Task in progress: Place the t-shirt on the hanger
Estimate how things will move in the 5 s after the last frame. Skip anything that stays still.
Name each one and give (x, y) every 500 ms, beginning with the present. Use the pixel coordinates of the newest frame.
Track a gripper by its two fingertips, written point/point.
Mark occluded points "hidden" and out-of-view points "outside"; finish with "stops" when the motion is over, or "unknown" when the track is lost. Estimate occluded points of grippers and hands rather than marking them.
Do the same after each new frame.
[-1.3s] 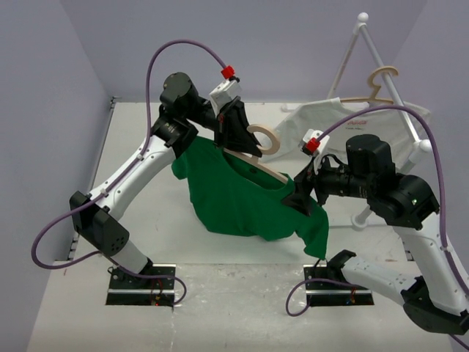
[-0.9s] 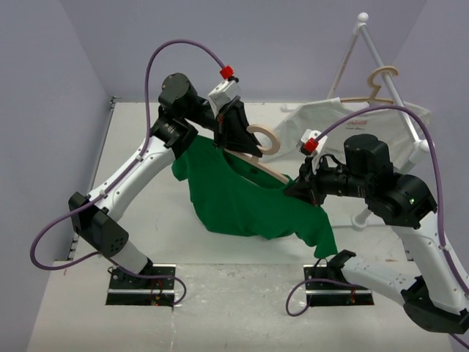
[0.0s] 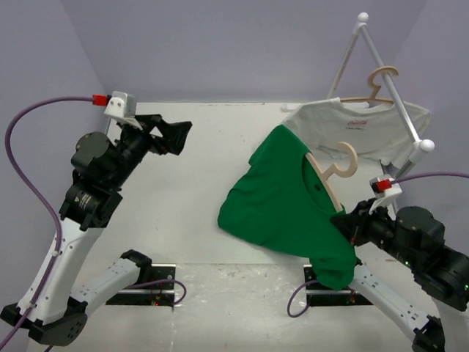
green t-shirt: (287, 206) (328, 202) (322, 188) (333, 166) (339, 177) (350, 173) (348, 166) stops
wooden hanger for the green t-shirt: (329, 176) (382, 170) (380, 154) (389, 134) (389, 142) (392, 140) (386, 128) stops
robot's left gripper: (162, 115)/(190, 121) (160, 143)/(188, 149) (157, 143)/(185, 150) (161, 143)/(189, 150) (163, 144)/(191, 151) (165, 144)/(192, 152) (164, 144)/(191, 152) (163, 145)/(190, 153) (144, 152)/(174, 153) (119, 176)/(150, 172) (119, 179)/(150, 177)
robot's right gripper: (332, 217)/(333, 217) (361, 206)/(362, 207) (347, 180)/(347, 181) (355, 154)/(356, 155) (357, 169)/(358, 170) (353, 166)/(353, 167) (340, 143)/(341, 144) (331, 133)/(338, 162) (327, 152)/(351, 166) (351, 192)/(383, 192) (354, 207)/(385, 205)

